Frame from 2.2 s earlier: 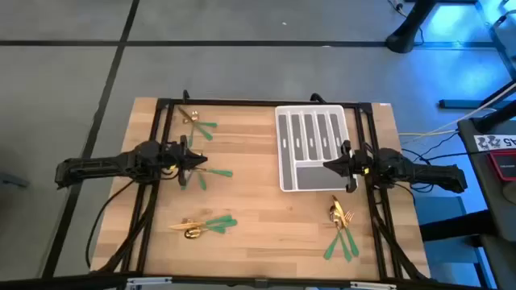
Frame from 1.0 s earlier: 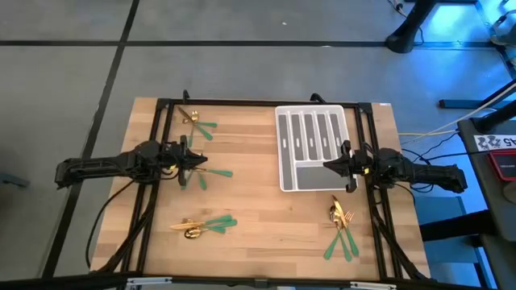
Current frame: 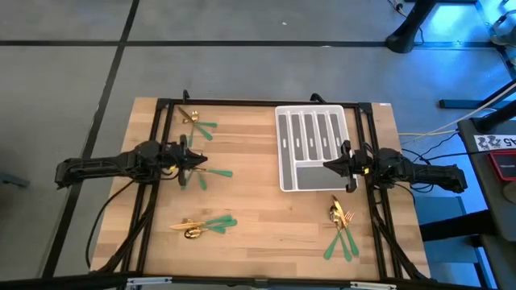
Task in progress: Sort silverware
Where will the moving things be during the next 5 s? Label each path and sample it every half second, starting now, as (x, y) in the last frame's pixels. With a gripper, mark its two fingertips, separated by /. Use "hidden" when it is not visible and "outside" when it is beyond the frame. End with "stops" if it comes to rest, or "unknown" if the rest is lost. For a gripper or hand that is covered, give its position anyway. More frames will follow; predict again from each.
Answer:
green-handled gold knife: (206, 170) (206, 170) (206, 170) (206, 170) (216, 172) (231, 183) (237, 190) stops
robot's left gripper: (207, 159)/(207, 159) (205, 146)/(205, 146) (210, 152)/(210, 153) (208, 167)/(209, 177) (221, 170)/(221, 173) (250, 191)/(250, 193) (241, 172)/(242, 183) (207, 167)/(213, 172) (188, 173)/(199, 174) (193, 171)/(202, 171) (198, 169)/(211, 167)

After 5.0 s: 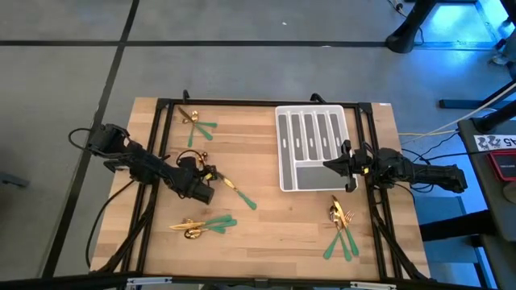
robot's left gripper: (198, 169)/(211, 167) (204, 166)/(217, 163) (204, 168)/(209, 168) (203, 169)/(204, 169) (201, 171)/(202, 171) (197, 171)/(204, 173) (199, 183)/(204, 185) (198, 184)/(201, 186) (198, 183)/(201, 185) (195, 184)/(203, 187) (197, 183)/(197, 184)

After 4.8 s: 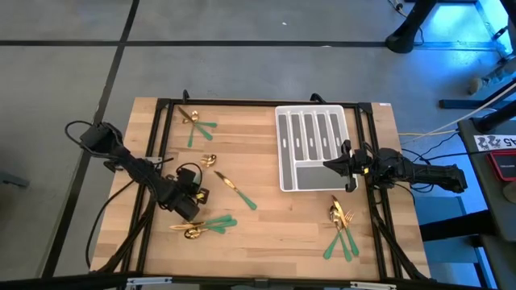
green-handled gold fork: (198, 173) hidden hidden (241, 176) (259, 183) (262, 187) (263, 182) (260, 192) (255, 200) (250, 203) (248, 203)
robot's left gripper: (197, 184)/(198, 185) (192, 182)/(193, 182) (195, 174)/(195, 174) (240, 180)/(240, 180) (256, 187)/(256, 187) (259, 189)/(259, 189) (262, 180)/(262, 180) (259, 194)/(259, 194) (256, 197)/(256, 197) (253, 202)/(253, 202) (254, 202)/(254, 202)
robot's right gripper: (323, 164)/(323, 164) (323, 164)/(323, 164) (323, 164)/(323, 164) (323, 164)/(323, 164) (323, 164)/(323, 164) (336, 155)/(336, 155) (311, 176)/(310, 173) (272, 194)/(266, 179) (267, 201)/(264, 190) (260, 207)/(256, 198) (257, 207)/(256, 206)

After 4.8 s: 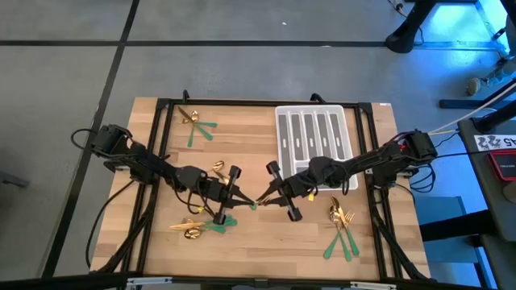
green-handled gold fork: (249, 203) (248, 204) (246, 204) (247, 203) (248, 202) hidden hidden hidden (324, 134) stops
robot's left gripper: (253, 203)/(253, 203) (254, 203)/(254, 203) (254, 202)/(254, 202) (254, 203)/(254, 203) (259, 187)/(259, 193) stops
robot's right gripper: (259, 205)/(258, 202) (255, 208)/(255, 207) (257, 213)/(253, 207) (253, 212)/(252, 211) (261, 174)/(261, 173) (314, 129)/(314, 129) (325, 135)/(325, 135) (325, 137)/(325, 137) (324, 135)/(324, 135) (321, 134)/(324, 133) (316, 128)/(324, 125)

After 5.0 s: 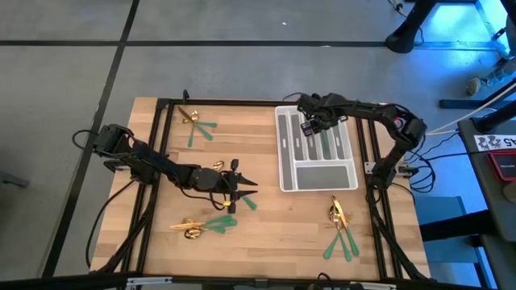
robot's left gripper: (258, 185)/(258, 191) (246, 176)/(247, 181) (215, 169)/(218, 172) (213, 171)/(216, 173) (210, 172)/(217, 180) (220, 191)/(224, 205) (227, 189)/(231, 204) (228, 179)/(233, 193) (229, 169)/(235, 183) stops
robot's right gripper: (316, 128)/(324, 125) (275, 163)/(278, 155) (262, 200)/(263, 190) (253, 214)/(251, 204) (247, 215)/(245, 205) (247, 211)/(246, 201) (288, 223)/(290, 214) (319, 254)/(325, 252) (331, 243)/(339, 242) (322, 241)/(329, 238) (319, 235)/(326, 231)

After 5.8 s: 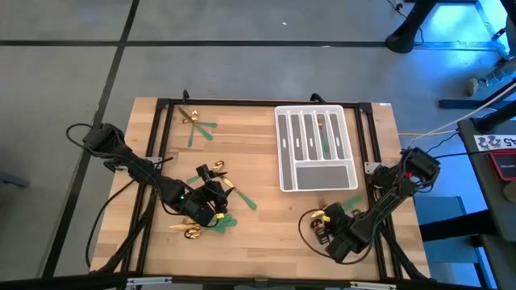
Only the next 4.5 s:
green-handled gold fork: (342, 229) hidden hidden hidden hidden (324, 135) stops
green-handled gold knife: (337, 207) (344, 209) (350, 210) stops
robot's left gripper: (228, 172)/(234, 186) (228, 172)/(234, 186) (228, 172)/(234, 186) (228, 172)/(234, 186) (228, 171)/(235, 184) (228, 171)/(235, 184) (228, 171)/(235, 184) (228, 171)/(235, 185) (228, 167)/(236, 180) (211, 162)/(221, 173)
robot's right gripper: (330, 223)/(331, 222) (344, 242)/(344, 241) (326, 213)/(326, 213) (333, 152)/(333, 152) (326, 133)/(326, 133) (321, 135)/(322, 135) (323, 124)/(329, 122) (310, 148)/(314, 143) (278, 204)/(279, 196) (247, 203)/(249, 193)

